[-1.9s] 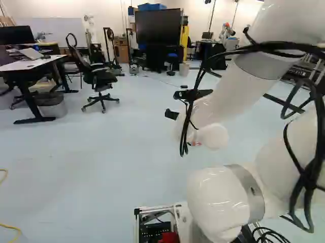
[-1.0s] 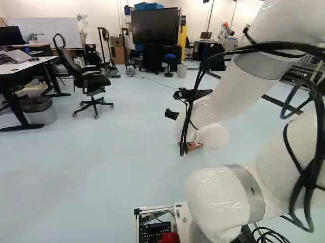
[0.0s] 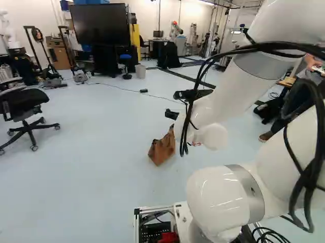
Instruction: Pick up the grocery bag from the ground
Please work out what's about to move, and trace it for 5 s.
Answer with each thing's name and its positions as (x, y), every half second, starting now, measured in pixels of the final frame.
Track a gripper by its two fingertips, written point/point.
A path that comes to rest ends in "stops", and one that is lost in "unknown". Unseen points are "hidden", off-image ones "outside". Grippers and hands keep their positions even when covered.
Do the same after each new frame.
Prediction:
brown paper grocery bag: (162, 148) (156, 158) (151, 167) stops
robot's right gripper: (167, 111)/(189, 110) (167, 111)/(189, 110) (168, 110)/(189, 109) (167, 107)/(188, 106) (167, 108)/(187, 107) (166, 114)/(184, 114) (164, 118)/(181, 117) (159, 125)/(176, 124) (154, 128)/(170, 126) (148, 129)/(163, 127) (143, 137)/(157, 132)

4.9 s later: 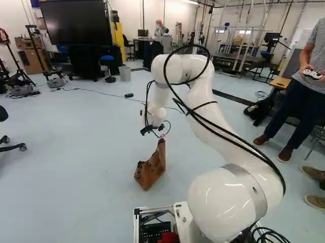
robot's right gripper: (143, 134)/(158, 130) (142, 148)/(157, 142) (144, 157)/(160, 151) (144, 158)/(160, 157) (145, 159)/(160, 162) (146, 160)/(159, 167) (146, 161)/(159, 169) (151, 166)/(154, 167) (152, 164)/(153, 164) stops

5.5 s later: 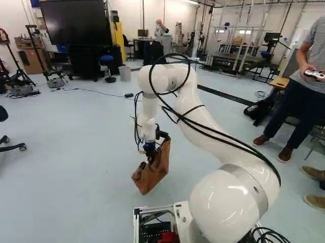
brown paper grocery bag: (153, 169) (154, 172) (155, 175) (155, 172) (156, 169) (156, 166) (157, 161) (159, 156) (160, 154) (161, 151) (162, 147)
robot's right gripper: (151, 164)/(151, 164) (151, 167)/(152, 168) (154, 169)/(155, 170) (154, 166)/(155, 167) (154, 164)/(155, 164) (154, 160)/(155, 161) (154, 156)/(155, 157) (154, 152)/(155, 152) (154, 149)/(155, 149) (154, 147)/(155, 147) (155, 143)/(156, 143)

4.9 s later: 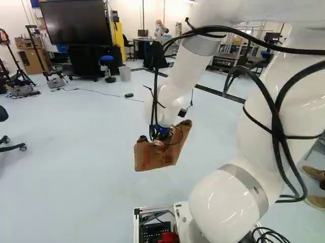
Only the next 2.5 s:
brown paper grocery bag: (162, 148) (165, 142) (169, 134) (171, 126) (174, 120) (175, 118)
robot's right gripper: (155, 144)/(155, 144) (157, 137)/(158, 138) (161, 128)/(162, 128) (168, 119)/(168, 119) (173, 113)/(173, 114) (176, 110)/(177, 110)

